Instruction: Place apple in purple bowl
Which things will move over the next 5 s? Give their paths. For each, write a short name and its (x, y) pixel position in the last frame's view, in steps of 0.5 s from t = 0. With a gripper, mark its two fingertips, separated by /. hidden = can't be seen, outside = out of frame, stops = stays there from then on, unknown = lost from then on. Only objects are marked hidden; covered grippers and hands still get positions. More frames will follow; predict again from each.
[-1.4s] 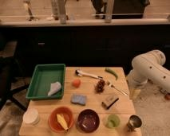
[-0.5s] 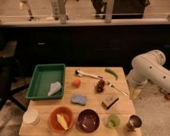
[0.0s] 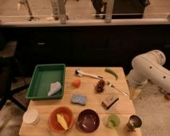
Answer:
robot's right gripper: (131, 99)/(126, 80) (131, 99)/(125, 79) (128, 97)/(113, 81) (128, 96)/(111, 83) (125, 95)/(107, 84) (115, 90)/(95, 88) (110, 87)/(92, 90) (109, 86)/(90, 90) (94, 80)/(78, 86) (88, 79)/(72, 85) (86, 78)/(71, 85)

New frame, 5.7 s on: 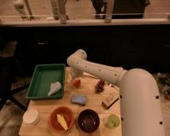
red apple: (76, 83) (76, 83) (76, 83) (77, 83) (77, 84) (77, 82) (77, 80) (75, 83) (76, 86) (76, 89) (76, 92)
robot's right gripper: (83, 78)/(69, 84) (81, 78)/(67, 84) (81, 78)/(67, 84) (84, 79)/(70, 85) (85, 80)/(71, 85) (81, 81)/(72, 84) (76, 80)/(75, 80) (74, 83)/(73, 83) (74, 88)/(73, 88) (75, 88)/(74, 89) (75, 89)/(74, 90)

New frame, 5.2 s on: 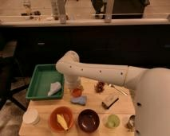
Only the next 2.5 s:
red apple: (76, 93) (80, 105) (86, 112) (89, 116) stops
robot's right gripper: (76, 93)/(75, 93) (78, 105)/(77, 106) (85, 112)/(84, 113) (88, 116)/(86, 116) (91, 116)/(83, 118) (96, 114)/(77, 118)

